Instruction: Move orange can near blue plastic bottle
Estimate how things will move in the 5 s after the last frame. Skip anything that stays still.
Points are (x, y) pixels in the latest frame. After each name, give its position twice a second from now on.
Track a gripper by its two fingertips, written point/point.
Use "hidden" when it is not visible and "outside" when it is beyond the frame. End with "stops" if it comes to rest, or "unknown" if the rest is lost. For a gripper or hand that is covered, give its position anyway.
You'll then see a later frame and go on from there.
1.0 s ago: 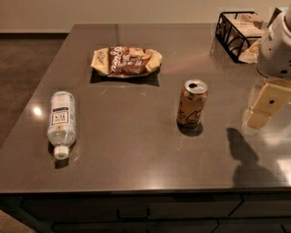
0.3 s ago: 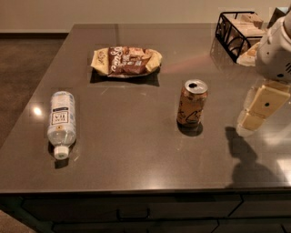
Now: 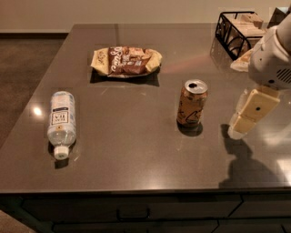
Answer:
orange can: (192, 104) (192, 104) (192, 104) (192, 104) (192, 104) (182, 104) (172, 104) (146, 104) (120, 103) (107, 99) (97, 100)
robot gripper: (234, 136)/(231, 66) (218, 132)/(219, 70) (204, 127)/(209, 73) (194, 125)/(199, 76) (183, 122)/(188, 84) (173, 117)/(176, 86) (162, 111)/(165, 89) (136, 110)/(138, 88) (109, 110)/(110, 87) (96, 105)/(98, 83) (86, 106)/(89, 84)

